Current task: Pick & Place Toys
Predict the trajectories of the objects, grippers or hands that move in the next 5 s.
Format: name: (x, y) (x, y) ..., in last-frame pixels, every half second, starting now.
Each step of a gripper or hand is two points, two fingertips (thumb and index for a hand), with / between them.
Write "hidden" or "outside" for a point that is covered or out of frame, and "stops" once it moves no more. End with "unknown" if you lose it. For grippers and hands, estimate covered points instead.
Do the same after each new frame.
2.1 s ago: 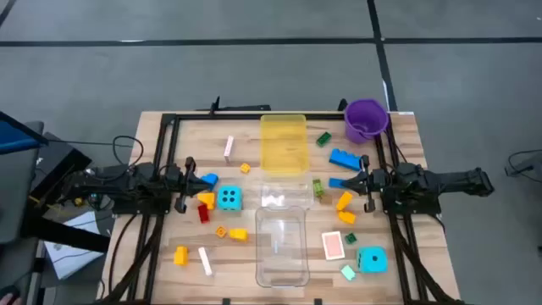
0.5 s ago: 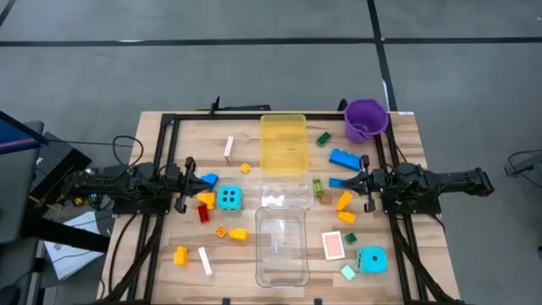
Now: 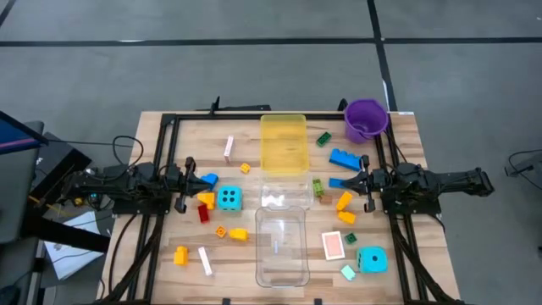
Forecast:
robot's left gripper: (212, 186)/(212, 186) (212, 186)/(212, 186) (202, 177)/(202, 177) (186, 175)/(186, 176) (196, 167)/(190, 185) (201, 160)/(202, 187) (207, 159)/(211, 185) (211, 162)/(216, 187) (212, 158)/(217, 184) (216, 160)/(220, 185) (218, 161)/(221, 186)
robot's right gripper: (340, 183)/(340, 183) (342, 177)/(342, 177) (357, 164)/(357, 164) (383, 183)/(383, 183) (365, 200)/(356, 186) (349, 200)/(346, 179) (354, 213)/(346, 195) (350, 205)/(344, 189) (352, 205)/(342, 191) stops

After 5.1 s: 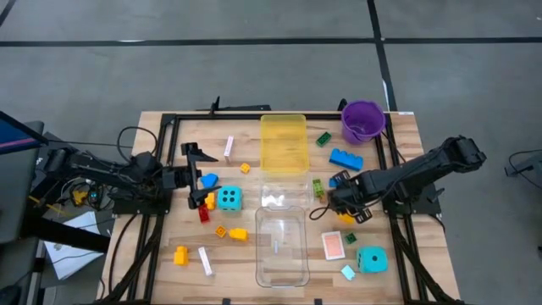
yellow toy brick: hidden hidden (301, 141) (300, 121) (290, 115) (290, 118) (291, 120) (293, 121) (294, 128) (296, 134) (296, 135)
hand on the right: outside outside outside outside (318, 294)/(321, 281) (319, 285)/(320, 273) (321, 284)/(322, 272) (323, 282)/(323, 271) (322, 280)/(323, 269) (321, 279)/(322, 267) outside
robot's left gripper: (218, 161)/(221, 187) (216, 160)/(220, 186) (214, 147)/(222, 170) (208, 136)/(221, 159) (211, 137)/(223, 160) stops
robot's right gripper: (347, 204)/(342, 194) (345, 200)/(343, 193) (324, 157)/(324, 149) (307, 116)/(307, 109) (295, 121)/(294, 114) (295, 121)/(294, 115) (295, 125)/(294, 119) (299, 122)/(298, 116) (298, 122)/(297, 115) (299, 122)/(299, 114) (299, 126)/(300, 118)

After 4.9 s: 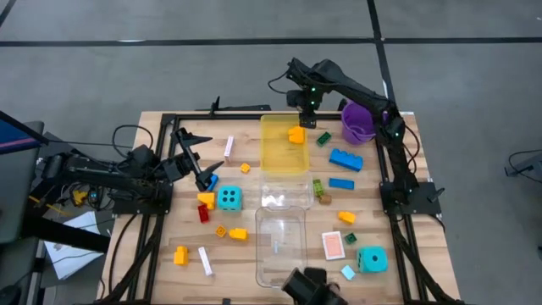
pink and white card box: (229, 149) (229, 149) (229, 149) (229, 149) (229, 149) (229, 149) (229, 149) (229, 149) (229, 149) (229, 149) (240, 152)
robot's left gripper: (213, 139)/(224, 161) (216, 137)/(227, 158) (216, 137)/(227, 158) (216, 135)/(227, 157) (216, 134)/(227, 156) (224, 126)/(236, 145) (221, 120)/(236, 131) (222, 134)/(235, 143) (224, 139)/(236, 148) (225, 142)/(235, 149) (232, 142)/(232, 142)
robot's right gripper: (302, 123)/(303, 115) (293, 139)/(291, 129) (299, 158)/(295, 148) (307, 139)/(305, 130) (324, 134)/(324, 125) (330, 153)/(329, 139) stops

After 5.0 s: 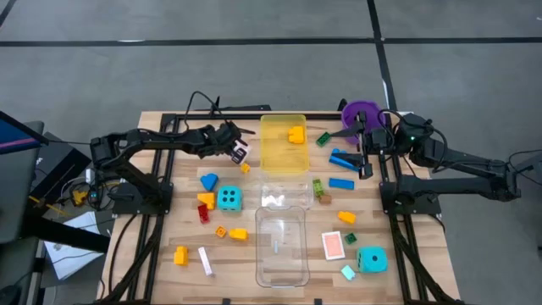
pink and white card box: (240, 152) (241, 152) (240, 152) (241, 152) (242, 151) (242, 151) (243, 149) (247, 146) (247, 142) (245, 143) (239, 146)
robot's left gripper: (232, 142)/(232, 142) (232, 142)/(232, 142) (236, 141)/(242, 147) (234, 145)/(247, 157) (236, 147)/(249, 158) (234, 149)/(247, 160) (236, 148)/(245, 156) (237, 141)/(248, 149) (236, 134)/(250, 145) (230, 136)/(243, 147) (219, 141)/(231, 154)

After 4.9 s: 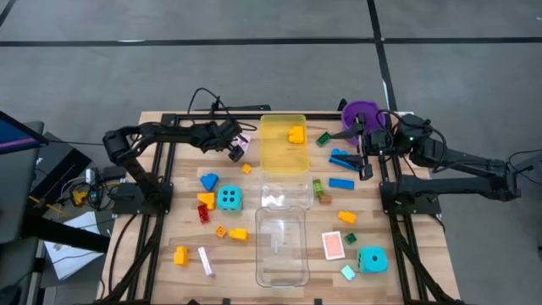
pink and white card box: (240, 145) (234, 150) (231, 152) (231, 152) (233, 152) (234, 152) (235, 151) (248, 151) (265, 150) (277, 150) (283, 149)
robot's left gripper: (220, 139)/(233, 152) (217, 135)/(231, 147) (224, 139)/(238, 152) (223, 146)/(238, 157) (225, 148)/(240, 158) (230, 148)/(240, 156) (234, 149)/(235, 150) (238, 141)/(240, 144) (255, 148)/(256, 151) (282, 145)/(282, 149) (291, 143)/(291, 147)
robot's right gripper: (331, 156)/(329, 139) (330, 156)/(329, 139) (331, 156)/(329, 139) (330, 157)/(329, 140) (333, 157)/(332, 140) (333, 157)/(332, 140) (333, 157)/(332, 140) (333, 157)/(332, 140) (333, 158)/(331, 141) (325, 157)/(323, 140) (309, 159)/(307, 142)

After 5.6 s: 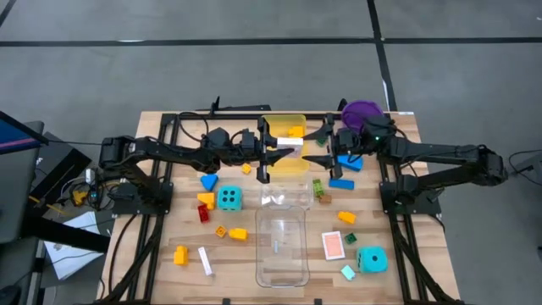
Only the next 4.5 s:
pink and white card box: (290, 147) (290, 147) (290, 148) (290, 148) (295, 143) (294, 147) (292, 158) (291, 175) (290, 180) (289, 180)
robot's left gripper: (294, 144)/(294, 149) (294, 144)/(294, 148) (294, 145)/(294, 150) (295, 145)/(295, 152) (278, 126)/(281, 139) (249, 126)/(253, 135) (242, 105)/(247, 111) (225, 79)/(231, 82) (219, 69)/(224, 72) (219, 71)/(225, 74)
robot's right gripper: (302, 157)/(300, 140) (294, 156)/(292, 140) (292, 155)/(290, 140) (292, 152)/(291, 147) (299, 147)/(299, 143) (305, 143)/(306, 141) (295, 159)/(297, 158) (294, 175)/(297, 175) (298, 178)/(302, 178) (291, 180)/(294, 181)

